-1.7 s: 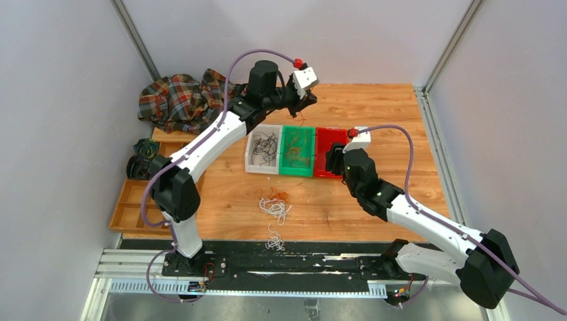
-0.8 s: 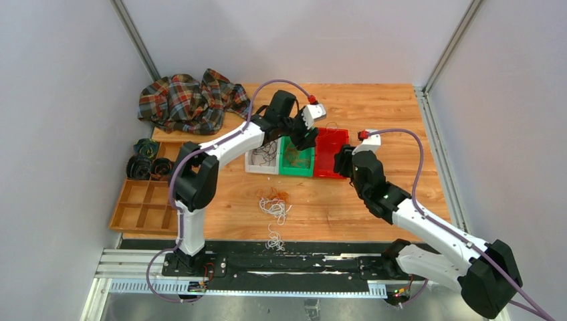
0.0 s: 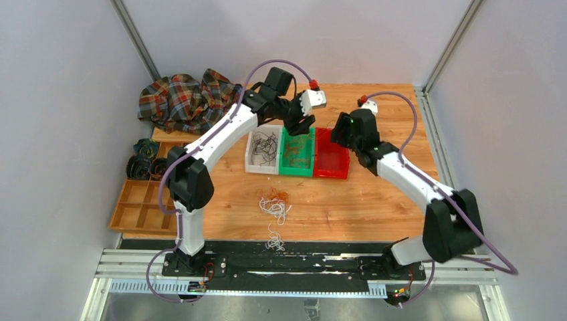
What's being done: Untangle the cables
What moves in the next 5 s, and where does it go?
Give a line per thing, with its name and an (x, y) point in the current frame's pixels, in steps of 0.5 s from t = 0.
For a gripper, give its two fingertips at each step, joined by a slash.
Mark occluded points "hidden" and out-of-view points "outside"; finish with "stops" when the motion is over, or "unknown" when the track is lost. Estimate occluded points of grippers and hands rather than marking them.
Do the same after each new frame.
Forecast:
thin orange cable: (331, 129) (326, 117) (315, 118) (301, 142) (299, 153) (299, 153) (299, 153) (299, 153) hidden hidden (299, 153)
thin orange cable: (277, 194) (277, 194) (277, 194) (277, 194) (277, 194) (277, 194) (277, 194) (277, 194) (276, 176) (283, 150) (295, 141)
long white cable: (275, 208) (275, 208) (275, 208) (275, 208) (275, 208) (275, 208) (275, 208) (275, 208) (278, 202) (278, 194) (272, 193)
white cable: (276, 210) (276, 210) (276, 210) (276, 210) (276, 210) (276, 210) (276, 210) (276, 210) (279, 204) (279, 197) (274, 197)
robot's left gripper: (306, 118)/(309, 132) (268, 119)/(275, 142) (259, 124)/(267, 146) (248, 122)/(260, 148) (243, 130)/(254, 155) (235, 124)/(248, 149) (226, 125)/(239, 149) (222, 131)/(236, 155) (223, 131)/(237, 155) (229, 133)/(242, 158) (235, 137)/(247, 161)
robot's right gripper: (332, 133)/(346, 136) (322, 130)/(325, 131) (316, 117)/(316, 117) (294, 149)/(294, 149) (293, 149)/(299, 148) (290, 131)/(308, 128) (273, 184)/(286, 175) (272, 194)/(276, 191) (272, 171)/(273, 171) (283, 135)/(284, 135) (296, 117)/(297, 116)

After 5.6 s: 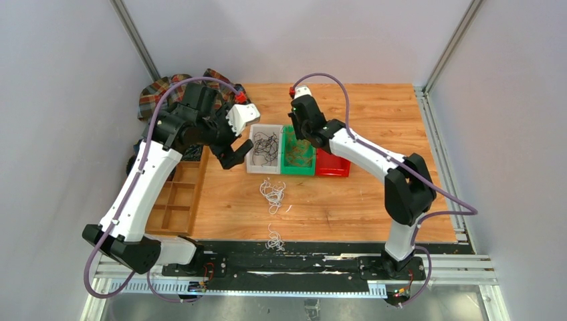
short white cable: (275, 239) (275, 239) (275, 239) (275, 239) (275, 239) (274, 242) (273, 244) (273, 246) (274, 247) (274, 244) (287, 194)
robot's left gripper: (230, 136)/(244, 160) (228, 136)/(242, 161) (226, 140)/(240, 164) (225, 139)/(239, 164) (224, 139)/(238, 164) (224, 138)/(237, 163) stops
robot's right gripper: (300, 127)/(301, 127) (296, 128)/(311, 123) (283, 169)/(298, 160) (271, 236)/(282, 221) (274, 231)/(275, 231) (271, 219)/(281, 206) (273, 244)/(279, 235) (274, 221)/(274, 221) (270, 246)/(279, 233) (269, 234)/(269, 234) (283, 179)/(283, 179)

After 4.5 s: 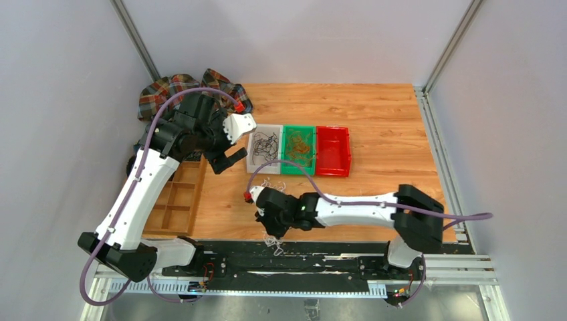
short white cable: (274, 243) (289, 188) (314, 151) (329, 146) stops
long white cable: (272, 193) (272, 193) (272, 193) (272, 193) (272, 193) (272, 193) (272, 193) (266, 191) (259, 188) stops
white cable: (274, 197) (274, 197) (274, 197) (274, 197) (274, 197) (274, 197) (274, 199) (268, 196) (259, 194) stops
robot's left gripper: (220, 138)/(233, 164) (220, 138)/(233, 164) (220, 140)/(233, 166) (219, 144)/(232, 169) (219, 148)/(232, 173) (212, 146)/(227, 171) (213, 155)/(227, 179) (227, 161)/(238, 184) (242, 168)/(253, 185) (247, 172)/(251, 177) (242, 164)/(251, 174)
robot's right gripper: (268, 232)/(269, 231) (286, 173)/(286, 173) (322, 136)/(322, 136) (330, 126)/(341, 125) (298, 156)/(308, 151) (277, 200)/(280, 197) (281, 198)/(282, 197) (277, 194)/(277, 194) (266, 190)/(266, 189) (264, 186)/(265, 186) (272, 191)/(272, 190)

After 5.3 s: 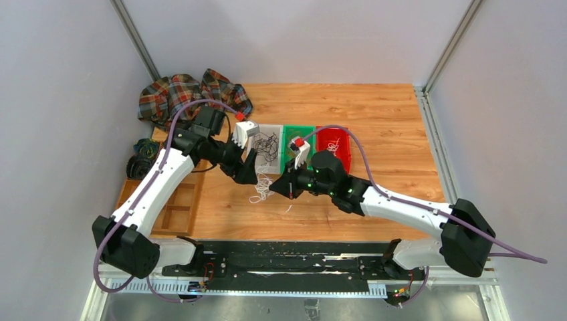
long white cable: (262, 188) (256, 184) (253, 183) (253, 184) (249, 178) (248, 175) (246, 181) (244, 191) stops
white cable: (261, 191) (254, 187) (252, 185) (252, 187) (247, 182) (246, 180) (245, 184) (244, 192) stops
robot's left gripper: (245, 170)/(257, 181) (253, 172)/(256, 173) (253, 170)/(253, 170) (253, 170)/(253, 170) (250, 166)/(250, 166) (246, 163)/(246, 163) (250, 163)/(250, 163) (252, 159)/(252, 160) (234, 181)/(241, 190) (237, 184)/(241, 193) (237, 183)/(237, 183)
robot's right gripper: (269, 187)/(270, 187) (264, 183)/(264, 183) (266, 185)/(270, 183) (262, 181)/(272, 175) (265, 179)/(275, 172) (255, 170)/(264, 163) (248, 166)/(258, 159) (266, 182)/(275, 176) (281, 185)/(291, 180) (293, 181)/(301, 178) (296, 181)/(299, 179)

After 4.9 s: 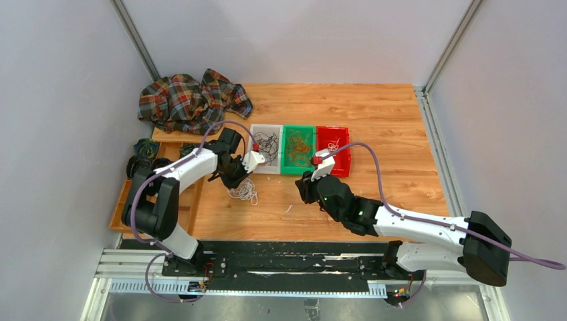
long white cable: (244, 191) (244, 180) (251, 181) (253, 182) (252, 181) (244, 160) (252, 166) (246, 172) (247, 175) (252, 156) (246, 164)
white cable: (244, 192) (243, 184) (252, 185) (255, 187) (251, 192) (239, 184) (253, 188) (243, 198) (244, 209) (252, 183) (242, 193)
robot's left gripper: (236, 186)/(237, 187) (241, 175)/(241, 175) (244, 171)/(244, 171) (250, 171)/(250, 171) (248, 156)/(248, 156) (237, 127)/(237, 128) (241, 133)/(241, 133) stops
robot's right gripper: (296, 181)/(300, 179) (282, 180)/(295, 174) (253, 175)/(266, 166) (247, 165)/(261, 158) (264, 176)/(276, 170) (280, 184)/(290, 181) (253, 160)/(266, 146) (229, 170)/(239, 156) (244, 171)/(254, 160) (248, 173)/(257, 158) (228, 164)/(233, 156)

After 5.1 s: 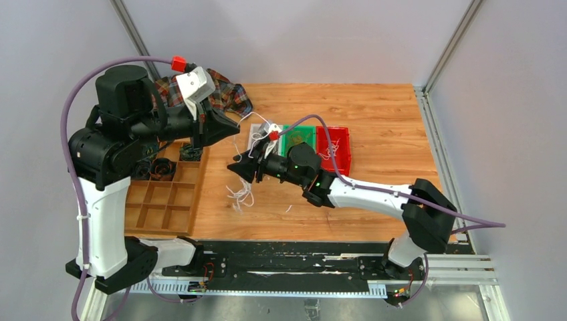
long white cable: (245, 165) (249, 152) (237, 142) (201, 117) (182, 108) (64, 64) (126, 89) (197, 118) (213, 109) (220, 96) (227, 84)
white cable: (241, 195) (255, 201) (261, 212) (263, 212) (266, 216) (269, 216) stops
robot's left gripper: (240, 129)/(240, 129) (236, 121)/(236, 121) (210, 94)/(210, 94) (151, 48)/(151, 48) outside outside (138, 46)/(138, 46) (182, 66)/(182, 66) (208, 54)/(208, 54) (206, 55)/(206, 55) (211, 62)/(211, 62)
robot's right gripper: (228, 165)/(232, 158) (236, 180)/(239, 177) (252, 194)/(254, 192) (259, 199)/(263, 197) (265, 202)/(270, 199) (270, 203)/(278, 200) (264, 187)/(277, 180) (255, 176)/(267, 166) (254, 173)/(267, 158) (250, 160)/(264, 144) (252, 152)/(268, 138)

